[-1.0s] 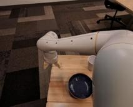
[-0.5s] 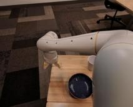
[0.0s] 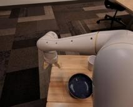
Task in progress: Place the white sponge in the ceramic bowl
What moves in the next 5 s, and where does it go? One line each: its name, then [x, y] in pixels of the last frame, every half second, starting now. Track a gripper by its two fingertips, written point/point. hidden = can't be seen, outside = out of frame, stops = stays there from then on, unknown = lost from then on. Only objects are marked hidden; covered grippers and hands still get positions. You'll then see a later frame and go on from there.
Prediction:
robot gripper with yellow fingers: [45, 69]/[60, 68] [46, 69]/[61, 68] [48, 68]/[63, 67] [59, 69]/[74, 69] [73, 70]/[89, 70] [89, 75]/[105, 73] [104, 80]/[121, 77] [108, 81]/[125, 78] [115, 83]/[127, 82] [120, 89]/[129, 87] [125, 94]/[132, 92]

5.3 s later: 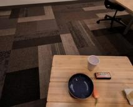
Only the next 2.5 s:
white sponge: [131, 97] [130, 94] [124, 87] [108, 80] [91, 77] [82, 78]
robot gripper with yellow fingers: [128, 98]/[132, 95] [127, 95]/[131, 91] [121, 88]/[125, 85] [105, 82]/[109, 79] [90, 80]/[92, 76] [82, 82]/[84, 77]

